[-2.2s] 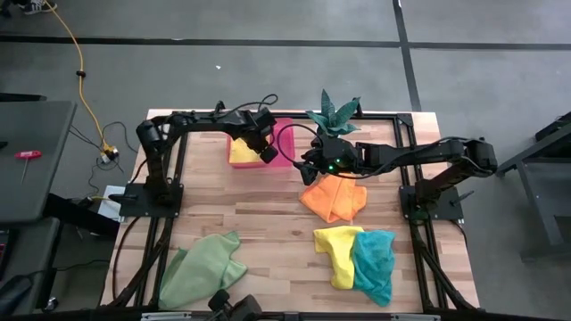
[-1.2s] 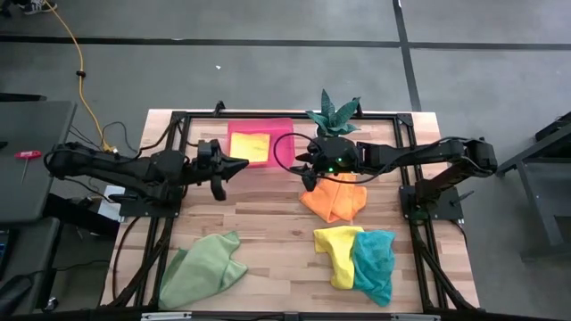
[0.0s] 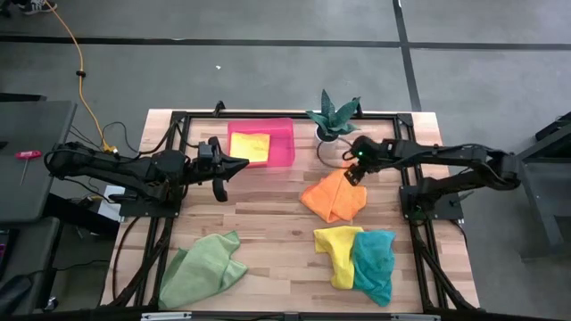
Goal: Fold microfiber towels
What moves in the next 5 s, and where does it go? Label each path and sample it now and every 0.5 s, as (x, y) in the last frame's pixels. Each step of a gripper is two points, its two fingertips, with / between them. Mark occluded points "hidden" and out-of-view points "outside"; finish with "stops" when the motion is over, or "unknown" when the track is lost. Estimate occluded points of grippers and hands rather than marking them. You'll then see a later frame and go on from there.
orange microfiber towel: (335, 194) (335, 194) (335, 194) (334, 198) (332, 200) (329, 203) (326, 206) (321, 206) (313, 203) stops
robot's left gripper: (250, 161)/(250, 161) (250, 161)/(250, 161) (250, 161)/(250, 161) (257, 164)/(258, 166) (285, 186)/(287, 197) (295, 199)/(295, 212) (294, 200)/(294, 211) (294, 206)/(294, 207) (269, 192)/(269, 193) stops
robot's right gripper: (350, 171)/(358, 164) (350, 171)/(357, 165) (345, 165)/(345, 164) (323, 181)/(323, 181) (314, 187)/(314, 187) (305, 200)/(305, 200) (291, 205)/(291, 205) (291, 206)/(291, 206) (326, 211)/(328, 200) (319, 224)/(320, 214) (319, 231)/(320, 224)

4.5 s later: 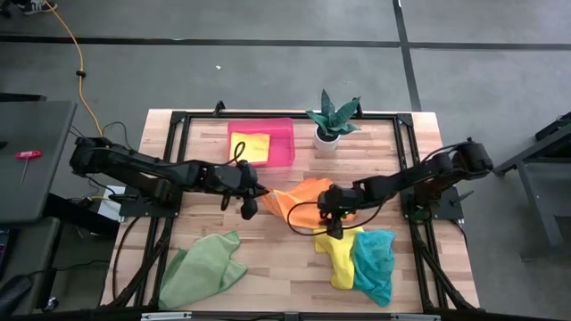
orange microfiber towel: (311, 202) (311, 202) (311, 203) (311, 203) (311, 203) (309, 201) (292, 191) (280, 167) (283, 164) (284, 183) (281, 207)
robot's left gripper: (269, 192)/(269, 192) (269, 191)/(269, 191) (269, 191)/(269, 191) (269, 191)/(269, 191) (269, 190)/(269, 190) (269, 190)/(269, 190) (255, 161)/(255, 161) (237, 130)/(237, 130) (238, 127)/(238, 127) (248, 173)/(248, 173) (242, 231)/(242, 231)
robot's right gripper: (319, 224)/(320, 214) (319, 231)/(320, 224) (321, 236)/(322, 229) (318, 231)/(318, 223) (316, 232)/(316, 225) (317, 226)/(317, 226) (314, 182)/(314, 182) (339, 146)/(339, 146) (343, 147)/(343, 147) (330, 191)/(330, 191) (321, 242)/(321, 242)

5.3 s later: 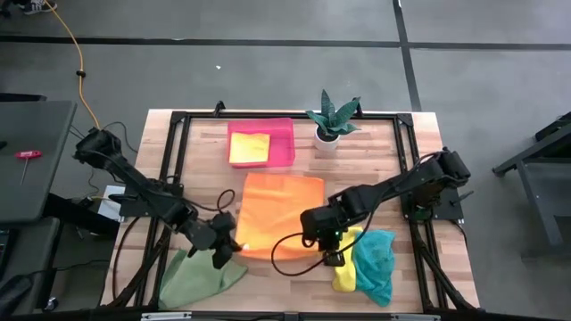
orange microfiber towel: (279, 216) (278, 223) (279, 215) (279, 207) stops
robot's left gripper: (241, 251)/(241, 251) (238, 256)/(238, 256) (246, 237)/(246, 237) (244, 203)/(244, 203) (245, 186)/(245, 186) (249, 186)/(249, 186) (248, 181)/(248, 181) (247, 180)/(247, 180) (247, 181)/(247, 181) (245, 177)/(247, 179) (241, 169)/(247, 176)
robot's right gripper: (322, 253)/(322, 253) (325, 273)/(325, 273) (321, 236)/(321, 236) (319, 200)/(319, 200) (325, 195)/(325, 195) (328, 200)/(328, 200) (328, 189)/(328, 189) (326, 184)/(326, 184) (326, 181)/(326, 181) (323, 179)/(326, 177) (322, 182)/(330, 175)

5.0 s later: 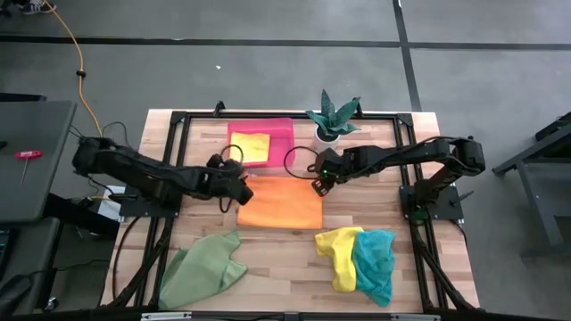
robot's left gripper: (241, 169)/(247, 176) (251, 186)/(253, 193) (242, 217)/(241, 225) (241, 219)/(239, 228) (241, 219)/(238, 226) (241, 220)/(241, 221) stops
robot's right gripper: (322, 182)/(330, 175) (326, 210)/(331, 202) (312, 224)/(313, 213) (314, 223)/(314, 212) (317, 221)/(318, 209) (319, 232)/(318, 220) (318, 233)/(317, 221) (315, 227)/(315, 219) (320, 231)/(320, 223) (320, 236)/(320, 228) (317, 229)/(317, 221)

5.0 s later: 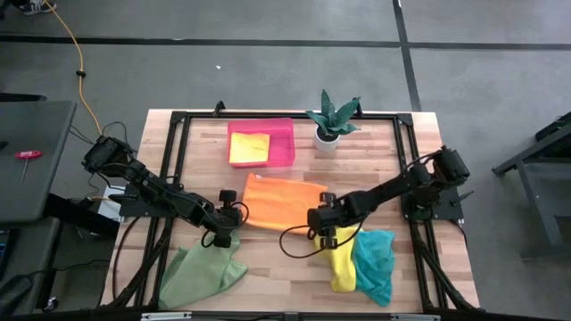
orange microfiber towel: (283, 205) (280, 199) (278, 193) (278, 193) (278, 193) (278, 193) (278, 201) (277, 210) (277, 204) stops
robot's left gripper: (241, 220)/(241, 220) (241, 220)/(241, 220) (242, 219)/(242, 219) (242, 219)/(241, 219) (241, 218)/(241, 219) (241, 218)/(241, 219) (239, 224)/(239, 225) (237, 233)/(237, 233) (238, 203)/(238, 203) (234, 197)/(234, 197) (234, 196)/(234, 197)
robot's right gripper: (317, 229)/(317, 221) (315, 218)/(316, 210) (312, 197)/(314, 190) (317, 217)/(316, 209) (318, 217)/(316, 210) (320, 217)/(318, 211) (320, 219)/(320, 219) (318, 222)/(318, 222) (314, 199)/(314, 199) (315, 192)/(315, 192) (315, 190)/(315, 190)

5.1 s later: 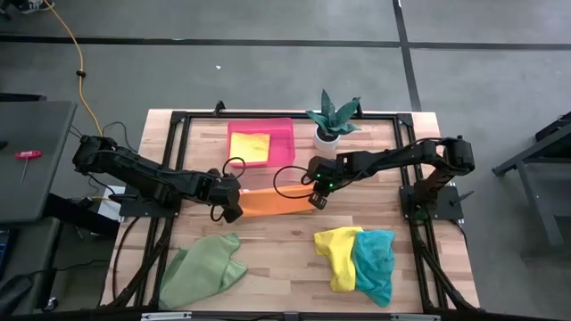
orange microfiber towel: (277, 202) (277, 201) (277, 200) (277, 200) (277, 200) (277, 200) (277, 200) (277, 200) (277, 201) (285, 199) (300, 197)
robot's left gripper: (234, 195)/(234, 196) (232, 189)/(234, 193) (235, 180)/(239, 187) (244, 179)/(245, 182) (240, 175)/(241, 177) (242, 188)/(245, 194) (238, 173)/(241, 178) stops
robot's right gripper: (315, 190)/(315, 190) (314, 190)/(315, 188) (315, 186)/(320, 175) (323, 195)/(329, 190) (323, 193)/(330, 190) (324, 196)/(331, 194) (313, 196)/(322, 191) (311, 197)/(321, 194) (308, 199)/(317, 198) (315, 197)/(317, 196) (346, 185)/(347, 185)

